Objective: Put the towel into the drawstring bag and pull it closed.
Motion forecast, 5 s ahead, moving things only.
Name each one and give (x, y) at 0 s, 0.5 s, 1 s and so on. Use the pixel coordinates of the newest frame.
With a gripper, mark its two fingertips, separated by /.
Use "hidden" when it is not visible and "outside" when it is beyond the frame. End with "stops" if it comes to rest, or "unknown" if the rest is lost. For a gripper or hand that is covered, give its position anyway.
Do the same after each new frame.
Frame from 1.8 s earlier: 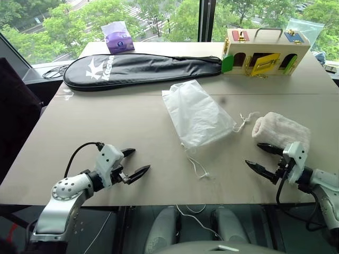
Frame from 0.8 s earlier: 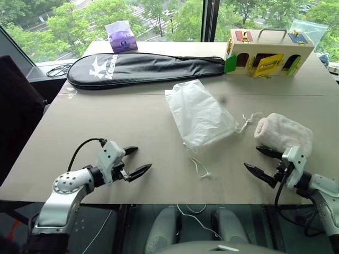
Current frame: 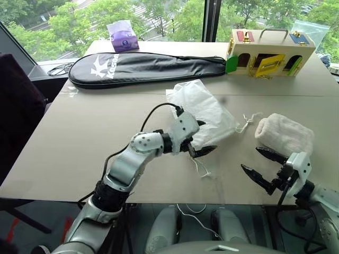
white drawstring bag: (200, 114) (201, 114) (200, 111) (200, 109) (201, 101) (199, 97) (196, 93) (191, 88) (192, 88) (194, 91) (205, 97)
folded white towel: (284, 135) (285, 135) (285, 135) (285, 135) (285, 135) (283, 134) (282, 133) (284, 129) (282, 122) (274, 109) (224, 116)
left gripper: (206, 123)/(217, 146) (206, 121)/(218, 143) (204, 115)/(215, 137) (206, 114)/(215, 135) (192, 114)/(191, 117) (189, 102)/(189, 105) (186, 90)/(187, 93) (180, 75)/(181, 77) (182, 72)/(182, 74) (185, 72)/(185, 75) (198, 84)/(198, 86)
right gripper: (255, 148)/(241, 164) (258, 148)/(243, 164) (260, 154)/(244, 170) (264, 158)/(247, 175) (266, 156)/(248, 173) (273, 145)/(256, 161) (281, 135)/(264, 148) (293, 120)/(275, 134) (289, 117)/(280, 125) (280, 109)/(277, 111) (230, 117)/(227, 118)

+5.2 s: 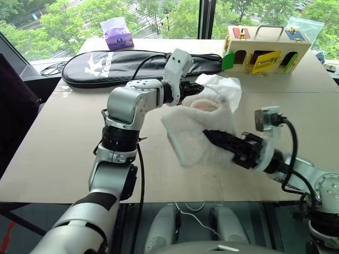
white drawstring bag: (210, 96) (215, 100) (219, 102) (217, 92) (221, 91) (225, 94) (222, 96) (212, 98) (208, 98) (206, 98) (205, 101)
folded white towel: (198, 132) (195, 151) (199, 132) (210, 123) (216, 114) (227, 107) (222, 98) (214, 101) (210, 102) (208, 103) (207, 103)
left gripper: (204, 87)/(204, 89) (206, 86)/(206, 88) (206, 95)/(206, 97) (209, 98)/(209, 99) (211, 104)/(211, 105) (213, 107)/(212, 109) (220, 98)/(219, 101) (209, 86)/(209, 88) (206, 83)/(206, 86) (206, 84)/(205, 86) (200, 86)/(200, 88)
right gripper: (206, 130)/(203, 131) (198, 148)/(195, 149) (202, 128)/(199, 129) (211, 118)/(209, 119) (219, 108)/(217, 110) (239, 102)/(236, 104) (226, 89)/(223, 91) (222, 118)/(215, 119) (237, 119)/(225, 123) (235, 104)/(230, 108) (239, 101)/(236, 103)

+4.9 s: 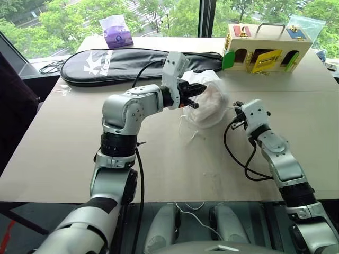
white drawstring bag: (204, 99) (208, 108) (208, 108) (208, 108) (208, 108) (211, 105) (210, 85) (207, 89) (208, 91) (209, 93) (207, 94)
left gripper: (207, 86)/(206, 88) (172, 85)/(178, 88) (185, 140)/(190, 147) (187, 138)/(191, 144) (188, 136)/(191, 141) (183, 126)/(186, 129) (125, 82)/(127, 85) (96, 87)/(99, 89) (102, 88)/(105, 89) (126, 101)/(134, 105) (130, 128)/(140, 141)
right gripper: (238, 101)/(235, 103) (246, 101)/(243, 103) (246, 101)/(243, 103) (246, 101)/(243, 103) (246, 102)/(243, 103) (252, 101)/(249, 102) (282, 96)/(279, 97) (293, 98)/(290, 100) (299, 97)/(296, 98) (282, 106)/(272, 113) (272, 136)/(261, 151)

